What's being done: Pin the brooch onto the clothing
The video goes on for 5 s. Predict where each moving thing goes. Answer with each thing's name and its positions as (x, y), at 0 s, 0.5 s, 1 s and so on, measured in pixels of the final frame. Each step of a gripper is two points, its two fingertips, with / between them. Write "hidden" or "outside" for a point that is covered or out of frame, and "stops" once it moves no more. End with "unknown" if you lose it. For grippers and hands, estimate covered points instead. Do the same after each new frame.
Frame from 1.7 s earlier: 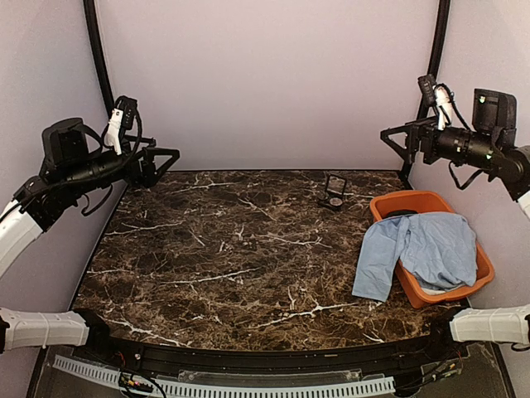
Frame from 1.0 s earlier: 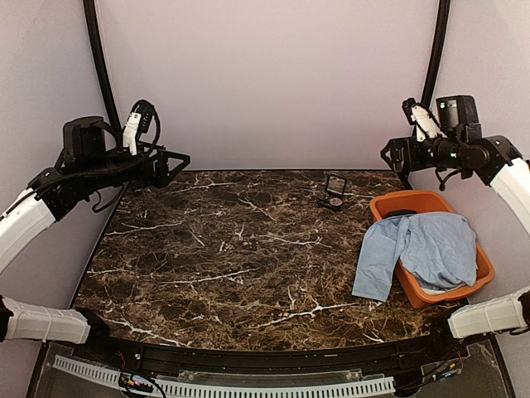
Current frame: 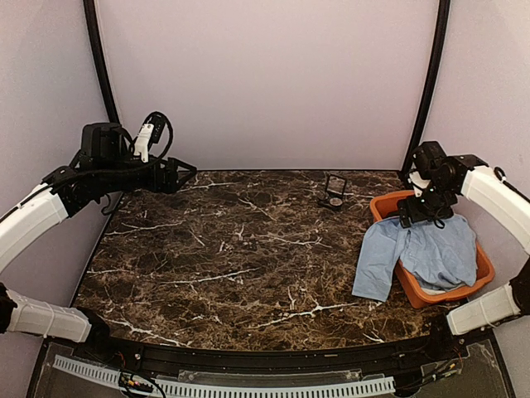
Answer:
light blue shirt: (418, 250) (415, 228) (395, 209) (307, 210) (269, 267) (263, 279) (263, 279) (263, 279) (263, 279) (258, 266) (241, 238)
robot's left gripper: (171, 165)/(196, 170) (170, 165)/(195, 170) (171, 165)/(196, 169) (141, 160)/(173, 161) (112, 154)/(147, 150) (168, 185)/(198, 188) (180, 226)/(205, 224) (187, 256)/(210, 262) (196, 258)/(208, 261) (198, 217)/(199, 218) (169, 154)/(170, 154)
robot's right gripper: (403, 222)/(433, 215) (410, 231)/(413, 230) (415, 144)/(416, 144) (305, 135)/(306, 134) (229, 252)/(243, 228) (270, 184)/(292, 162) (272, 208)/(290, 189) (276, 198)/(295, 178) (276, 199)/(295, 179) (273, 198)/(290, 176) (260, 192)/(271, 166)

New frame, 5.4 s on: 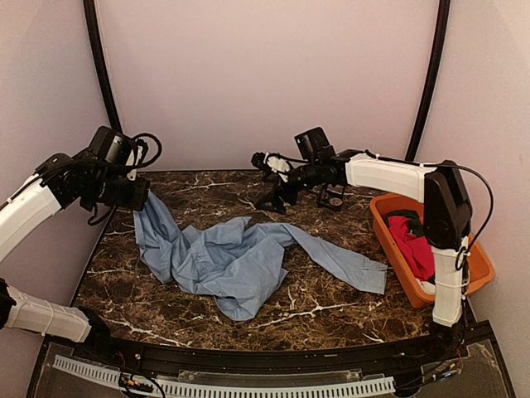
light blue shirt: (242, 258) (238, 262) (239, 266) (244, 273) (248, 281) (256, 287) (258, 289) (258, 289) (258, 289) (256, 275) (252, 248)
robot's left gripper: (142, 193)/(143, 194) (110, 195)/(136, 197) (122, 200)/(147, 202) (127, 198)/(158, 202) (173, 204)/(202, 211) (222, 212)/(244, 223) (254, 240)/(262, 255) (266, 252)/(270, 266) (267, 260)/(269, 266) (258, 251)/(259, 251) (210, 148)/(211, 149)
robot's right gripper: (256, 207)/(263, 182) (239, 217)/(246, 199) (235, 230)/(241, 219) (245, 231)/(245, 231) (274, 276)/(274, 275) (292, 304)/(291, 303) (300, 304)/(300, 303) (300, 300)/(300, 300) (301, 299)/(301, 298) (298, 281)/(298, 280) (264, 201)/(264, 200)

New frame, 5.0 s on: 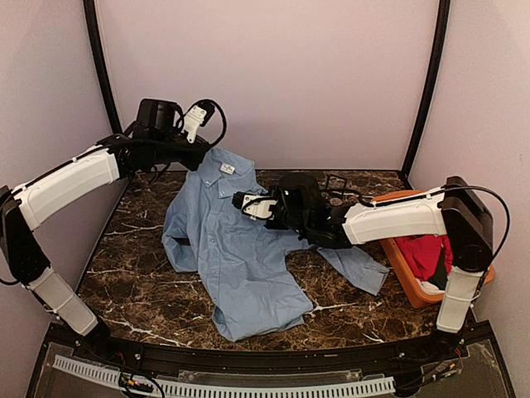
light blue shirt: (252, 247) (256, 233) (263, 229) (263, 230) (263, 229) (261, 227) stops
robot's left gripper: (206, 146)/(208, 147) (192, 154)/(194, 155) (168, 152)/(188, 161) (177, 157)/(207, 167) (179, 199)/(197, 207) (180, 196)/(200, 202) (163, 185)/(192, 187) (191, 230)/(208, 229) (199, 246)/(212, 245) (204, 245)/(218, 244) (210, 241)/(221, 239)
robot's right gripper: (263, 197)/(263, 196) (259, 158)/(259, 157) (277, 174)/(290, 149) (265, 211)/(279, 175) (228, 284)/(226, 247) (207, 263)/(208, 239) (230, 253)/(236, 232) (251, 209)/(268, 183) (257, 214)/(275, 188) stops

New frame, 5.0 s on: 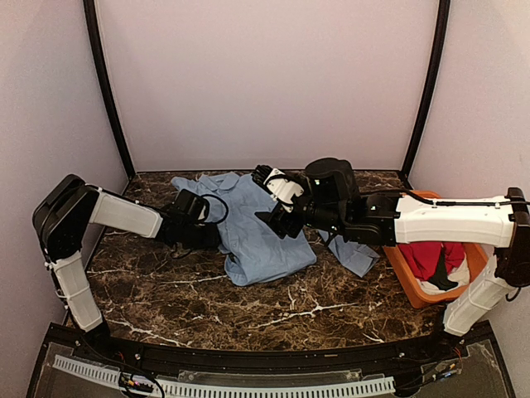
light blue shirt: (261, 224) (261, 224) (249, 227) (239, 230) (236, 235) stops
robot's left gripper: (209, 241)/(221, 239) (215, 239)/(216, 239) (182, 174)/(183, 173) (148, 220)/(149, 220) (134, 257)/(146, 252) (144, 241)/(172, 245) (172, 254)/(195, 261) (183, 237)/(204, 243) (221, 262)/(241, 287) (233, 273)/(244, 290) (236, 256)/(236, 257)
robot's right gripper: (258, 213)/(276, 187) (258, 214)/(276, 187) (256, 218)/(271, 189) (257, 285)/(251, 250) (245, 291)/(241, 263) (256, 250)/(264, 222) (273, 260)/(287, 240) (278, 272)/(292, 260) (286, 245)/(303, 232) (296, 234)/(313, 221) (297, 272)/(302, 247)

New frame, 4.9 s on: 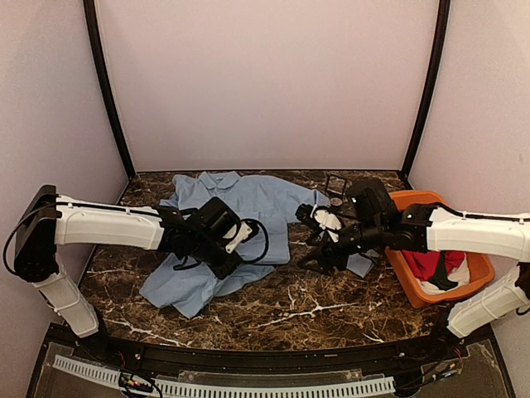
light blue shirt: (237, 235) (237, 235) (237, 235) (237, 234) (238, 258) (241, 260) (241, 260) (241, 260) (234, 262) (229, 265) (229, 265)
robot's left gripper: (235, 263)/(236, 264) (240, 252)/(241, 252) (242, 251)/(242, 251) (231, 241)/(243, 241) (202, 192)/(227, 196) (156, 226)/(186, 227) (152, 224)/(176, 218) (167, 221)/(168, 221) (126, 177)/(127, 176) (109, 190)/(123, 193) (127, 167)/(148, 169)
robot's right gripper: (298, 265)/(306, 243) (274, 282)/(272, 260) (264, 267)/(263, 255) (263, 252)/(263, 252) (294, 330)/(289, 316) (287, 247)/(291, 215) (269, 230)/(279, 208) (271, 230)/(282, 215) (263, 225)/(276, 212) (266, 228)/(278, 216) (283, 204)/(298, 190)

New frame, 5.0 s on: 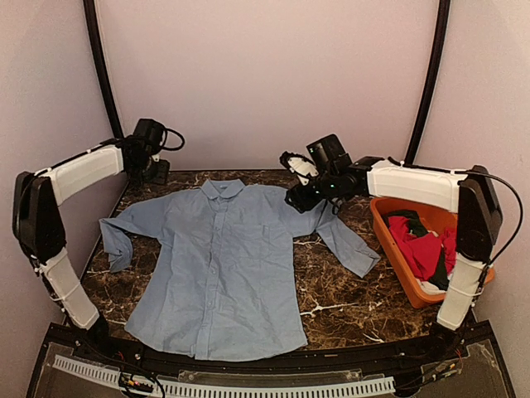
light blue shirt: (229, 265) (229, 265) (229, 265) (219, 262) (210, 259) (210, 259) (210, 260) (210, 260) (209, 263) (207, 266) (206, 269)
robot's left gripper: (144, 175)/(164, 178) (224, 182)/(241, 186) (229, 198)/(246, 204) (191, 191)/(207, 194) (183, 189)/(201, 192) (193, 182)/(213, 188) (220, 163)/(234, 170) (224, 191)/(233, 197) (224, 189)/(233, 195) (219, 182)/(230, 187) (211, 178)/(229, 182)
robot's right gripper: (288, 200)/(304, 187) (331, 235)/(349, 225) (331, 252)/(335, 250) (353, 243)/(354, 243) (360, 248)/(360, 247) (363, 225)/(367, 223) (348, 216)/(362, 206) (286, 246)/(296, 232) (252, 278)/(256, 268) (247, 304)/(248, 295) (252, 293)/(255, 278)

